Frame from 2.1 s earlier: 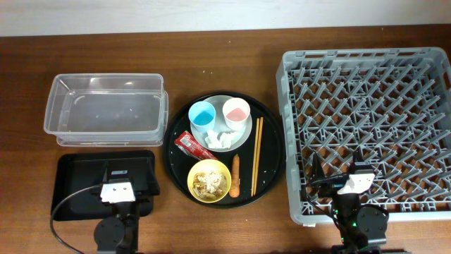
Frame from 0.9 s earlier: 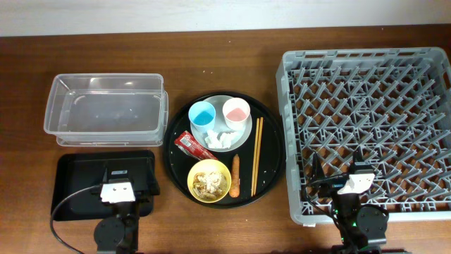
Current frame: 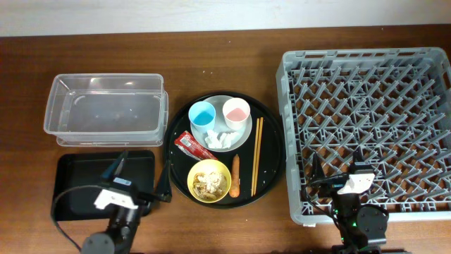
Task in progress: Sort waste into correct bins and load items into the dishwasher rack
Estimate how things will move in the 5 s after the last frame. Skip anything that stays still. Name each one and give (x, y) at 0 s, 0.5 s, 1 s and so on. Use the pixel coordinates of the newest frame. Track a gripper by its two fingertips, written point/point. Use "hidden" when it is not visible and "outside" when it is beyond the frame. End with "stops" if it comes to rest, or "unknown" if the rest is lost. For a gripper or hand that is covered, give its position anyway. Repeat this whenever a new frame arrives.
yellow bowl: (209, 181) (209, 181) (209, 181) (209, 181) (209, 181) (206, 180) (168, 163) (106, 175) (94, 182) (90, 175) (96, 164)
peanut shells and rice scraps: (209, 184) (209, 184) (209, 184) (209, 184) (209, 184) (206, 183) hidden (106, 180) (93, 192) (91, 191) (102, 191)
robot's left gripper: (127, 150)/(167, 160) (161, 123)/(194, 125) (235, 160)/(235, 160) (227, 169)/(236, 172) (223, 179)/(231, 182) (225, 187)/(225, 187) (193, 162)/(193, 162) (122, 161)/(122, 161) (96, 165)/(96, 165) (85, 168)/(85, 168) (100, 159)/(100, 159)

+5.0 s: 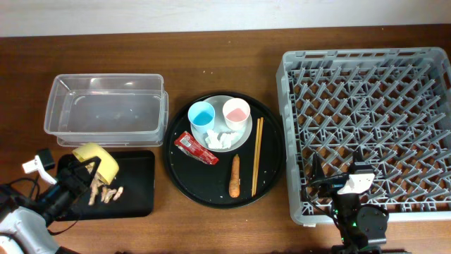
yellow bowl: (97, 163) (98, 158) (100, 162) (132, 165) (194, 164) (210, 175) (214, 177) hidden (208, 172) stops
robot's left gripper: (99, 159)/(99, 159) (98, 156)/(98, 156) (98, 155)/(98, 155) (125, 148)/(125, 148) (216, 165)/(216, 165) (230, 181)/(230, 181) (221, 175)/(235, 179) (238, 182)/(244, 185) (230, 182)/(240, 187) (233, 182)/(245, 187) (229, 183)/(245, 190)

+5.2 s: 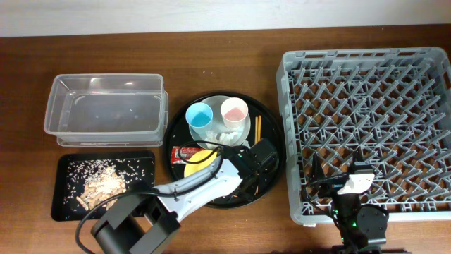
yellow bowl: (205, 170) (207, 171) (207, 171) (207, 171) (207, 171) (207, 171) (215, 173) (228, 175) stops
orange carrot: hidden hidden (245, 177) (191, 164) (160, 167) (144, 181) (138, 186) (138, 186) (138, 186) hidden hidden
robot's left gripper: (229, 183)/(246, 190) (236, 184)/(257, 191) (241, 183)/(249, 185) (216, 158)/(223, 159) (138, 193)/(145, 191) (143, 165)/(159, 162) (180, 161)/(182, 161) (200, 166)/(206, 166) (180, 149)/(199, 162) (190, 152)/(196, 157) (196, 136)/(196, 136)

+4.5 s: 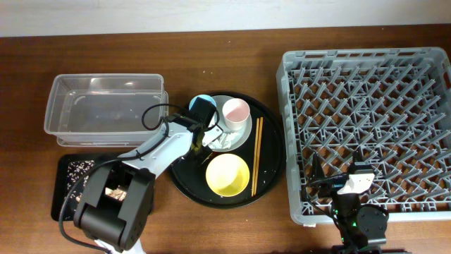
crumpled white tissue: (221, 140) (221, 140) (221, 140) (221, 140) hidden hidden hidden hidden hidden (118, 124) (115, 126)
robot's left gripper: (190, 152)/(196, 157) (196, 136)/(196, 136) (134, 95)/(134, 95) (143, 83)/(181, 92) (219, 114)/(244, 131) (210, 140)/(224, 139) (211, 144)/(222, 143) (217, 127)/(217, 127) (113, 104)/(113, 104) (115, 118)/(137, 104) (197, 141)/(221, 140)

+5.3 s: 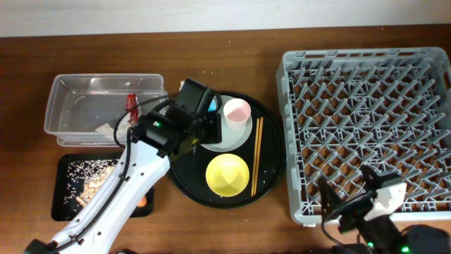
blue cup: (202, 111) (202, 111) (211, 109) (220, 108) (247, 129) (253, 131) (252, 129) (253, 131) (251, 125) (271, 119) hidden
robot's left gripper: (197, 128)/(218, 127) (178, 110)/(193, 105) (193, 118)/(194, 118) (210, 103)/(210, 103) (247, 128)/(247, 128) (254, 130)/(254, 130) (253, 130)/(253, 130) (254, 130)/(254, 130) (251, 126)/(254, 129) (191, 118)/(202, 117) (185, 128)/(198, 126)
robot's right gripper: (319, 179)/(359, 168) (312, 181)/(349, 175) (311, 183)/(348, 178) (285, 176)/(310, 158) (272, 152)/(269, 128) (256, 150)/(260, 127) (255, 144)/(257, 126) (255, 148)/(259, 131) (255, 141)/(259, 128) (295, 126)/(312, 122) (305, 109)/(321, 107)

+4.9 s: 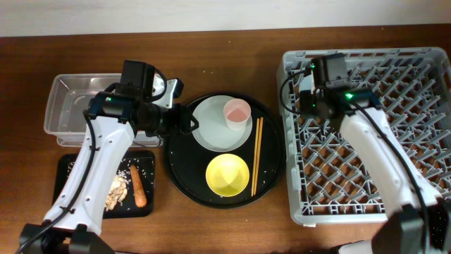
pink cup: (237, 114) (237, 114) (237, 114) (218, 99) (225, 102) (240, 111) (261, 116) (291, 116) (330, 143) (320, 154) (311, 156)
robot's left gripper: (185, 127)/(198, 125) (185, 128)/(197, 126) (217, 107)/(235, 106) (214, 111)/(214, 111) (229, 110)/(229, 110) (246, 117)/(246, 117) (247, 115)/(247, 115) (232, 119)/(237, 119) (218, 123)/(223, 123) (216, 122)/(222, 122) (177, 112)/(183, 110)
robot's right gripper: (307, 103)/(323, 102) (299, 106)/(334, 102) (299, 114)/(337, 109) (296, 117)/(333, 112) (252, 133)/(255, 113) (251, 127)/(252, 113) (253, 132)/(255, 120) (285, 114)/(290, 107) (326, 147)/(343, 150) (314, 156)/(337, 160) (291, 145)/(317, 143)

